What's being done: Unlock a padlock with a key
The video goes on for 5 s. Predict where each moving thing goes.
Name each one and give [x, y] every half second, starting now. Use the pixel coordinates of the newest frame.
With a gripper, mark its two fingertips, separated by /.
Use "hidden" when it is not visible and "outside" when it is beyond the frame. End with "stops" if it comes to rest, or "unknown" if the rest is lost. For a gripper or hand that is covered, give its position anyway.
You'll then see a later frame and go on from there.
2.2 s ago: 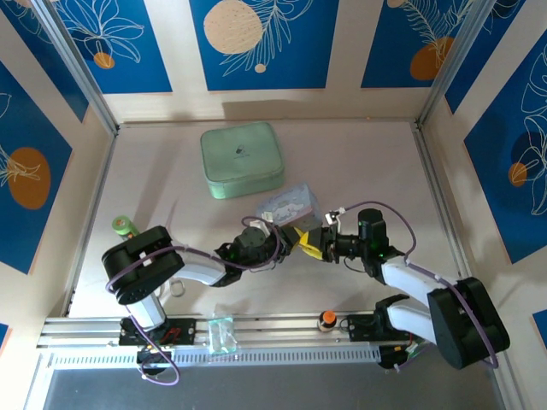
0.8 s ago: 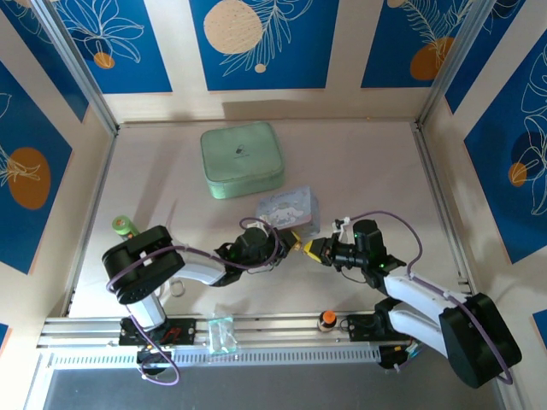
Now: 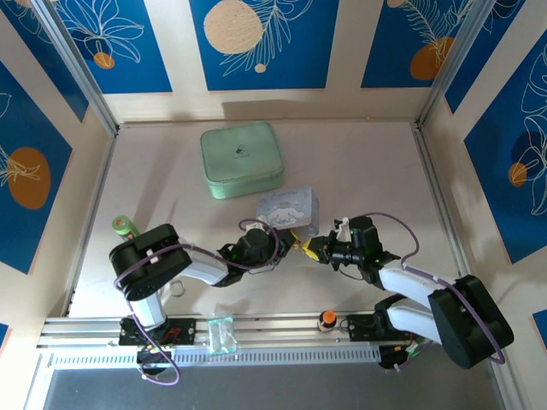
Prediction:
lavender cartoon tin box: [289, 214] [293, 221] [296, 223] [299, 227] stops
small brass padlock: [295, 241] [297, 249] [299, 253] [296, 256] stops
small silver key: [303, 249] [303, 257] [303, 262] [299, 267] [299, 269] stops
left gripper: [298, 238]/[294, 245] [300, 246]/[296, 252] [302, 250]/[298, 256] [300, 254]/[296, 260] [299, 255]/[295, 261] [299, 255]/[294, 261] [298, 255]/[294, 261] [297, 256]/[293, 262] [293, 255]/[289, 261] [288, 254]/[284, 261] [284, 252]/[279, 260]
right gripper: [303, 247]/[303, 250] [303, 254]/[303, 258] [303, 259]/[304, 263] [305, 265]/[306, 270] [302, 267]/[302, 274] [299, 268]/[299, 275] [301, 267]/[301, 274] [303, 267]/[303, 273] [300, 268]/[300, 276] [296, 270]/[296, 278] [292, 272]/[292, 281]

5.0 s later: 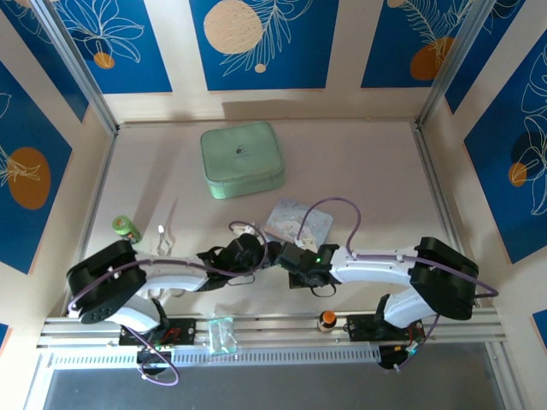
small silver key: [301, 272] [302, 272] [301, 272] [300, 272] [300, 272] [299, 271] [295, 269] [290, 258] [286, 250] [284, 245] [282, 239]
left gripper: [284, 252]/[279, 260] [279, 251]/[275, 259] [288, 254]/[285, 262] [291, 260]/[289, 267] [292, 260]/[289, 267] [292, 261]/[290, 268] [292, 261]/[289, 267] [288, 252]/[285, 258] [286, 245]/[283, 250] [284, 238]/[281, 244] [283, 232]/[280, 238]
right gripper: [292, 272]/[292, 281] [307, 270]/[307, 280] [299, 269]/[299, 277] [293, 268]/[294, 275] [293, 268]/[294, 275] [294, 269]/[295, 276] [292, 266]/[292, 272] [288, 255]/[289, 260] [286, 247]/[286, 252] [284, 242]/[285, 247] [283, 238]/[284, 242]

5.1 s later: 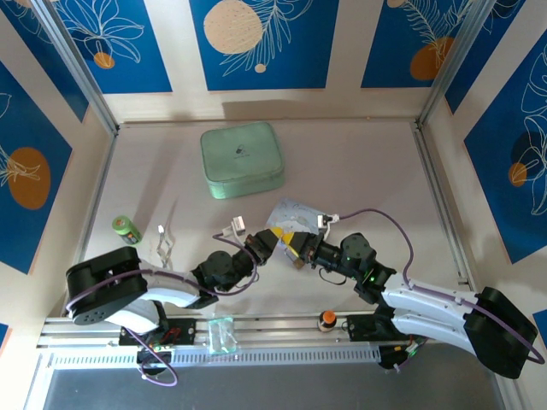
lavender cartoon tin box: [298, 229] [298, 229] [298, 229] [299, 228] [300, 227] [300, 226] [300, 220] stops
small brass padlock: [296, 259] [296, 259] [296, 259] [299, 258] [302, 258] [301, 256] [303, 250] [305, 244] stops
small silver key: [282, 238] [292, 240] [306, 252] [313, 256] [316, 258] [315, 257] [314, 257] stops
left gripper: [283, 231]/[279, 237] [282, 230]/[277, 237] [295, 250]/[292, 261] [303, 255]/[299, 266] [307, 255]/[302, 264] [306, 254]/[301, 261] [307, 247]/[302, 254] [309, 240]/[303, 248] stops
right gripper: [283, 237]/[284, 241] [295, 239]/[295, 244] [309, 252]/[310, 256] [315, 257]/[316, 261] [318, 259]/[319, 263] [317, 259]/[318, 262] [316, 258]/[317, 261] [315, 257]/[316, 261] [315, 254]/[316, 257] [313, 253]/[314, 256] [310, 253]/[311, 256]

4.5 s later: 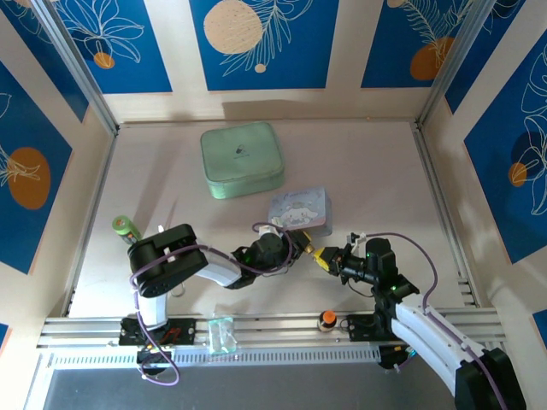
lavender cartoon tin box: [301, 214] [301, 217] [303, 220] [304, 223] [301, 224] [300, 224] [296, 225] [290, 226] [281, 224] [276, 227] [274, 229]
small brass padlock: [306, 244] [305, 246] [303, 250] [300, 254] [295, 253] [294, 253] [290, 254] [279, 257] [271, 255] [268, 261] [268, 263]
small silver key: [313, 254] [311, 255] [308, 259] [304, 263] [298, 264] [296, 263] [291, 266] [277, 269] [272, 267] [268, 274] [267, 277]
left gripper: [310, 240]/[304, 248] [309, 242]/[303, 249] [307, 246]/[302, 254] [304, 250]/[299, 257] [299, 249]/[294, 257] [297, 249]/[292, 256] [293, 251]/[288, 258] [281, 254]/[276, 260] [275, 255]/[270, 261] [277, 264]/[273, 270] [286, 268]/[283, 276]
right gripper: [313, 253]/[314, 256] [310, 253]/[311, 256] [307, 257]/[308, 261] [303, 261]/[304, 266] [297, 264]/[299, 269] [294, 262]/[295, 268] [293, 260]/[294, 268] [298, 255]/[299, 264] [299, 253]/[300, 261] stops

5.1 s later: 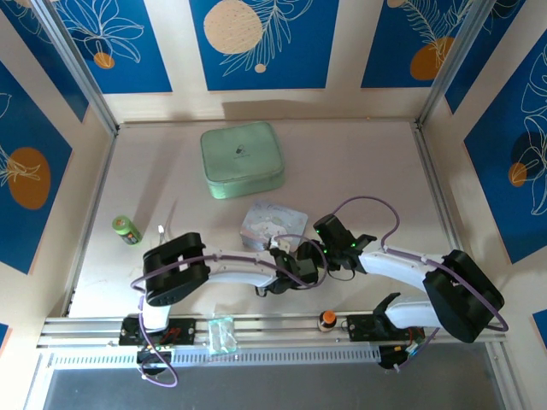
small brass padlock: [268, 264] [268, 265] [268, 265] [268, 266] [268, 266] [268, 265] [268, 264] [268, 263] [272, 262] [283, 259] [295, 254]
small silver key: [267, 278] [267, 278] [267, 278] [266, 280] [266, 280] [267, 279] [268, 278] [269, 278] [273, 277] [286, 273] [295, 265]
left gripper: [288, 269]/[285, 277] [300, 270]/[298, 278] [311, 278]/[310, 288] [261, 243]/[261, 251] [251, 243]/[251, 251] [251, 246]/[251, 253] [251, 244]/[251, 251] [255, 228]/[257, 239] [257, 215]/[262, 230] [257, 221]/[264, 237] [261, 223]/[272, 243]
right gripper: [297, 250]/[297, 259] [297, 251]/[297, 260] [298, 252]/[299, 261] [284, 261]/[285, 272] [260, 263]/[262, 277] [262, 266]/[266, 275] [265, 267]/[268, 273] [266, 266]/[269, 272] [270, 265]/[273, 271] [283, 262]/[287, 268] [294, 256]/[298, 261]

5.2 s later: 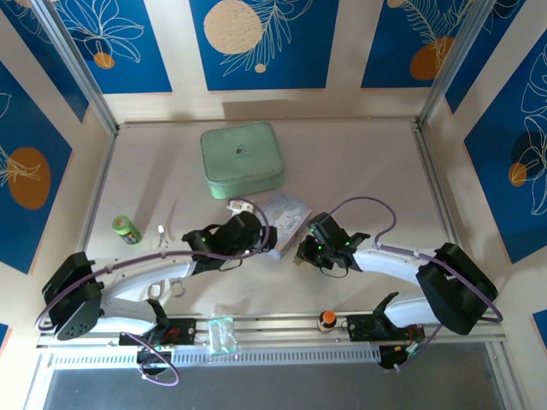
lavender cartoon tin box: [279, 224] [281, 223] [281, 223] [280, 224] [279, 224] [279, 224] [279, 225] [276, 225] [274, 224] [270, 219] [265, 214]
small brass padlock: [298, 251] [302, 250] [304, 243] [303, 242] [301, 242] [300, 242] [299, 242] [299, 241] [301, 238] [305, 233] [308, 229]
small silver key: [297, 261] [300, 260] [304, 251] [303, 249] [301, 249] [300, 249] [300, 249] [300, 249] [303, 248] [307, 242] [309, 238]
left gripper: [261, 221]/[274, 244] [258, 212]/[286, 241] [254, 213]/[285, 243] [253, 212]/[285, 243] [253, 210]/[285, 243] [254, 209]/[285, 244] [253, 210]/[285, 245] [252, 209]/[283, 245] [251, 209]/[281, 244] [247, 204]/[276, 237] [245, 195]/[269, 224]
right gripper: [297, 253]/[301, 258] [300, 250]/[303, 255] [305, 242]/[308, 247] [308, 240]/[312, 246] [308, 242]/[312, 250] [298, 242]/[301, 253] [298, 240]/[300, 249] [296, 243]/[298, 250] [299, 241]/[302, 246] [303, 235]/[306, 241] [300, 220]/[305, 229]

